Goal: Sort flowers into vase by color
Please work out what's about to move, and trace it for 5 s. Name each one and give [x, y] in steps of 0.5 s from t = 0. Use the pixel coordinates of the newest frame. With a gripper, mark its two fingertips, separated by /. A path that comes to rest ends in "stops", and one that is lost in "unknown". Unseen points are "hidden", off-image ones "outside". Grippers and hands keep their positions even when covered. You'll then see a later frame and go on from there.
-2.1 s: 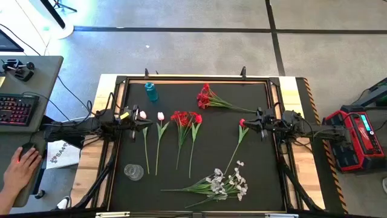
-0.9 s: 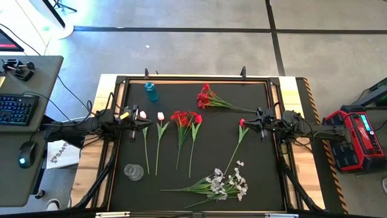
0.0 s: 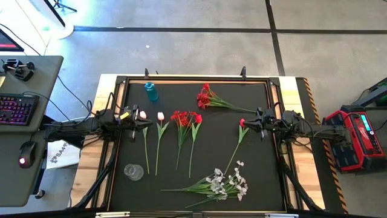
red poppy bouquet: [216, 101] [216, 101] [216, 101] [216, 101] [216, 101] [216, 101] [217, 101] [218, 102] [218, 96] [204, 84] [190, 86]
left gripper: [152, 122]/[152, 124] [152, 122]/[152, 124] [152, 119]/[152, 120] [153, 116]/[153, 118] [154, 114]/[154, 116] [151, 107]/[151, 109] [150, 104]/[150, 106] [152, 107]/[152, 109] [153, 108]/[154, 111] [155, 108]/[155, 115] [163, 108]/[162, 119]
right gripper: [243, 122]/[243, 124] [243, 122]/[243, 124] [243, 118]/[243, 119] [245, 111]/[245, 113] [247, 104]/[246, 106] [239, 107]/[238, 113] [230, 108]/[229, 115] [221, 103]/[220, 109] [220, 98]/[219, 101] [207, 90]/[206, 93] [193, 96]/[192, 99]

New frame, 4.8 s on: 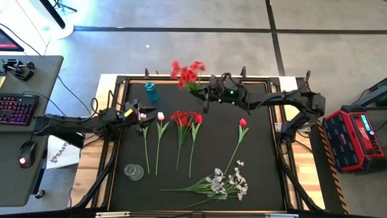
red poppy bouquet: [193, 82] [186, 90] [186, 91] [178, 84] [165, 72] [147, 60] [140, 56] [134, 53] [138, 55] [138, 55] [140, 60]
left gripper: [157, 108]/[155, 119] [169, 107]/[170, 119] [182, 104]/[182, 114] [179, 96]/[180, 104] [165, 86]/[167, 91] [150, 74]/[152, 77] [145, 69]/[147, 72] [141, 66]/[143, 68] [145, 70]/[146, 72] [144, 70]/[146, 72] [145, 74]/[147, 77]
right gripper: [197, 93]/[197, 95] [187, 101]/[187, 103] [187, 101]/[187, 103] [189, 100]/[188, 104] [192, 99]/[189, 106] [194, 100]/[189, 109] stops

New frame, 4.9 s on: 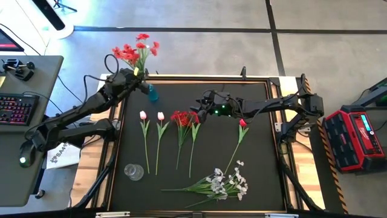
red poppy bouquet: [138, 59] [149, 66] [154, 65] stops
compact red flower bouquet: [182, 130] [182, 130] [182, 130] [182, 130] [182, 130] [182, 130] [182, 130] [182, 128] [178, 121] [172, 104] [168, 98]
left gripper: [145, 73]/[146, 76] [149, 78]/[151, 81] [145, 78]/[149, 87] [146, 85]/[149, 94] [156, 99]/[159, 106] [158, 103]/[161, 111] [156, 109]/[159, 116] [156, 112]/[158, 119] [156, 112]/[159, 119] [162, 109]/[163, 117] [168, 105]/[170, 113]
right gripper: [195, 100]/[190, 108] [195, 104]/[190, 113] [196, 113]/[193, 121] [194, 124]/[193, 134] [191, 126]/[192, 134] [183, 123]/[183, 132] [179, 128]/[183, 132] [180, 128]/[183, 129] [177, 120]/[178, 122] [171, 104]/[172, 106] [168, 99]/[168, 101]

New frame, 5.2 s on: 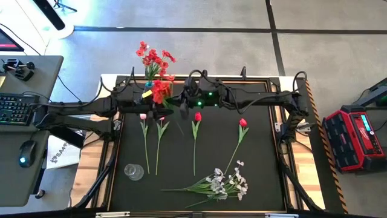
compact red flower bouquet: [165, 99] [163, 98] [141, 80] [140, 73] [145, 69] [150, 70] [151, 73] [147, 75] stops
left gripper: [171, 104]/[173, 112] [169, 105]/[170, 108] [146, 88]/[148, 91] [144, 82]/[146, 84] [148, 78]/[150, 81] [152, 79]/[154, 81] [153, 81]/[155, 84] [149, 82]/[152, 87] [143, 83]/[149, 91] [139, 91]/[145, 98] [140, 104]/[145, 110]
right gripper: [166, 99]/[167, 102] [170, 97]/[168, 104] [189, 93]/[184, 100] [194, 94]/[188, 101] [195, 96]/[189, 103] [197, 97]/[190, 104] [198, 98]/[192, 105] [199, 96]/[193, 103] [199, 95]/[193, 101] [200, 99]/[194, 105] [202, 102]/[196, 108]

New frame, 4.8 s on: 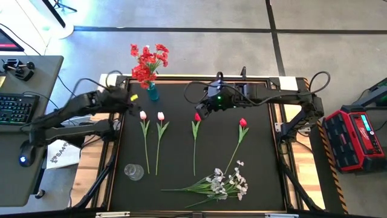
pale pink tulip: [145, 135] [145, 135] [145, 135] [145, 135] [145, 135] [146, 131] [140, 108] [125, 82] [124, 71] [128, 66] [136, 66]
left gripper: [139, 101]/[144, 108] [141, 107]/[146, 113] [144, 113]/[148, 119] [146, 119]/[149, 124] [147, 120]/[149, 123] [148, 117]/[149, 119] [138, 97]/[139, 99] [120, 74]/[122, 76] [119, 64]/[121, 66] [125, 59]/[127, 62] [133, 60]/[135, 62]
right gripper: [201, 102]/[195, 108] [203, 103]/[198, 109] [205, 105]/[200, 111] [207, 106]/[203, 112] [208, 106]/[204, 112] [209, 108]/[204, 114] [209, 112]/[204, 118] [205, 110]/[200, 115] [202, 102]/[196, 108] [200, 98]/[194, 104] [200, 98]/[195, 104]

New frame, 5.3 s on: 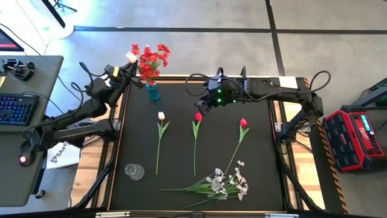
pale pink tulip: [138, 68] [142, 73] [145, 77] stops
pale pink tulip: [160, 136] [160, 136] [160, 136] [160, 136] [160, 136] [160, 136] [160, 136] [160, 136] [160, 136] [164, 135] [169, 115]
left gripper: [136, 62]/[138, 64] [140, 68]/[142, 70] [140, 71]/[144, 75] [134, 71]/[141, 78] [138, 84]/[143, 89] [153, 106]/[157, 112] [162, 118]/[165, 124] [162, 123]/[165, 127] [162, 128]/[165, 130] [167, 128]/[168, 129] [171, 106]/[172, 108]
right gripper: [200, 98]/[195, 104] [200, 98]/[195, 104] [201, 98]/[195, 105] [203, 98]/[197, 105] [207, 102]/[202, 108] [211, 111]/[206, 117] [211, 116]/[206, 122] [211, 118]/[207, 124] [212, 121]/[208, 127] stops

